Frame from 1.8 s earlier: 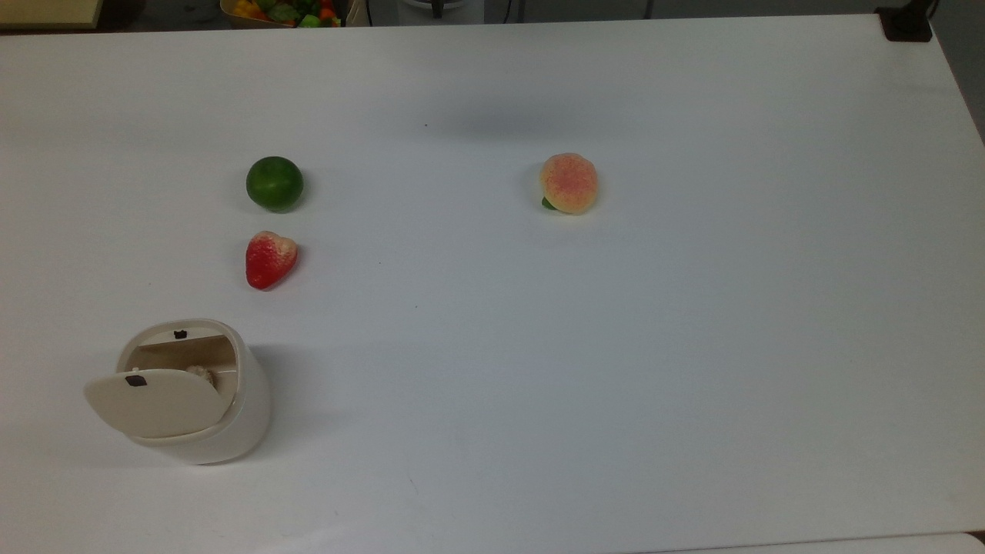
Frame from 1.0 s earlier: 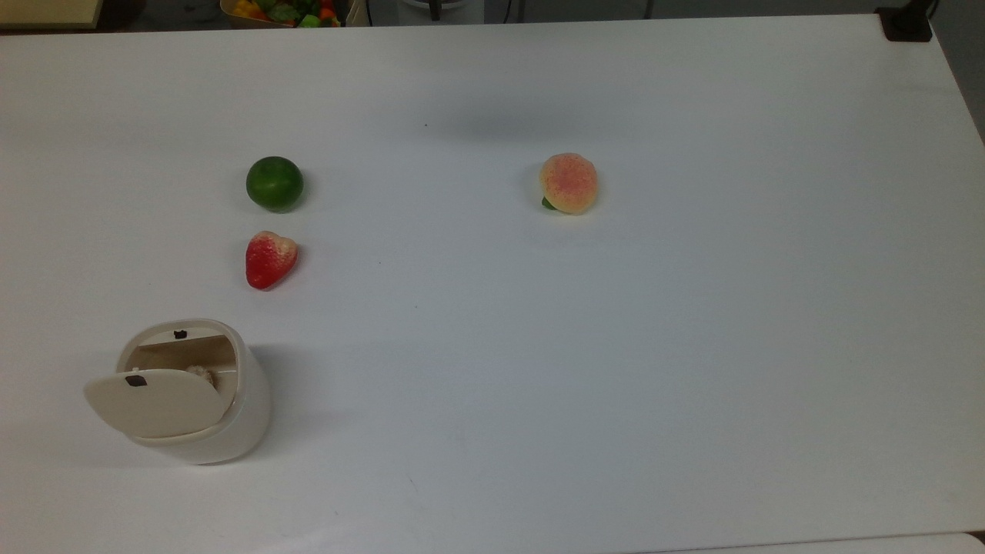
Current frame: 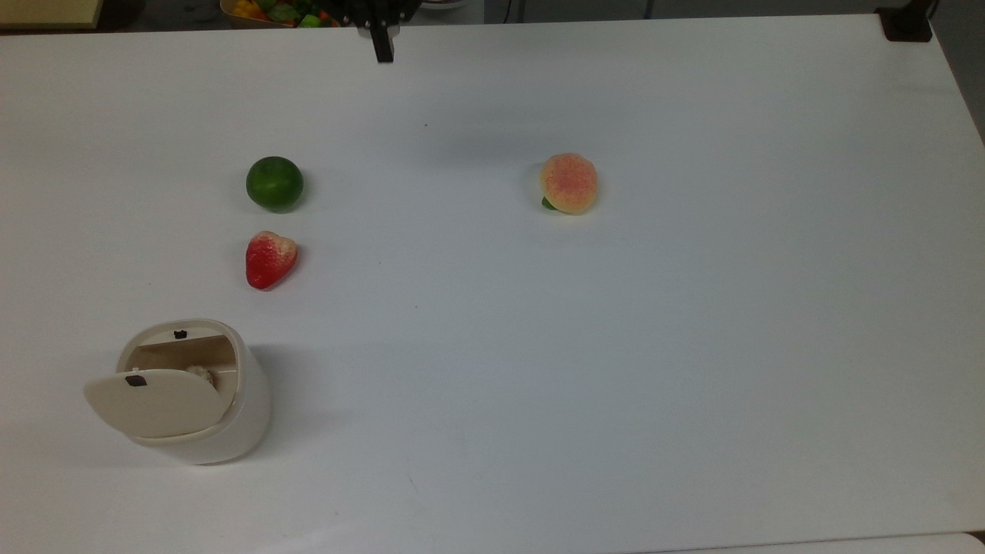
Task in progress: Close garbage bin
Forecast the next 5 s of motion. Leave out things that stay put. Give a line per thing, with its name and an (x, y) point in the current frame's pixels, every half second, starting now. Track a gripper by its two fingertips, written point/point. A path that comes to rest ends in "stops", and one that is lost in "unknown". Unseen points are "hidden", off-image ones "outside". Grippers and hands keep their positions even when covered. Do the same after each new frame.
gripper: (383, 62)/(384, 62) (326, 138)/(326, 138) (213, 216)/(214, 217) (162, 296)/(163, 296) (146, 344)/(147, 344) (113, 370)/(114, 371) (108, 374)/(109, 375) (120, 386)/(121, 386) (128, 390)/(129, 390) (133, 383)/(134, 384) (141, 372)/(142, 372)

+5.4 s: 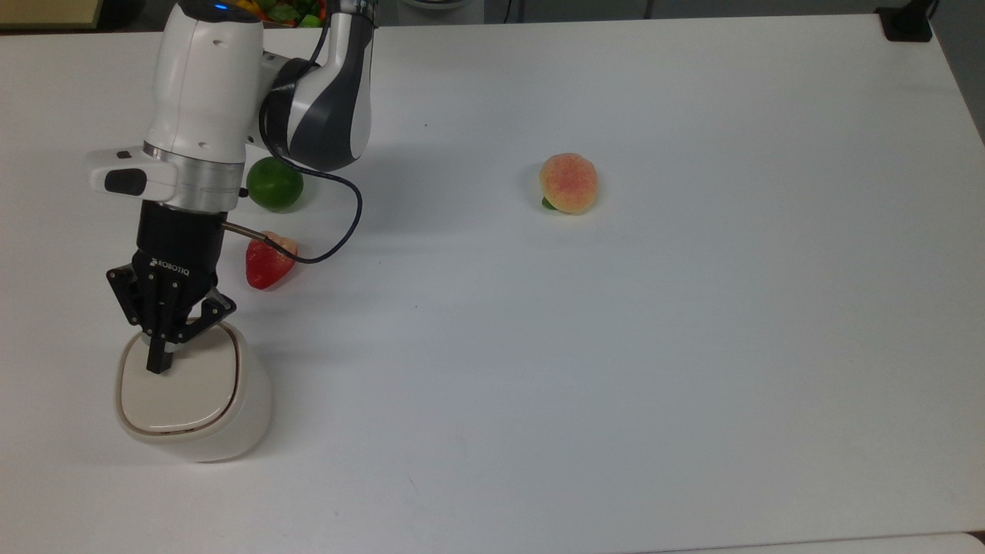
gripper: (156, 369)/(157, 370) (162, 367)/(163, 367) (164, 366)/(165, 367) (166, 366)/(167, 366) (160, 358)/(160, 358) (147, 304)/(151, 305) (189, 209)/(242, 226) (246, 85)/(327, 105) outside/(425, 2) outside (362, 10)/(451, 1)

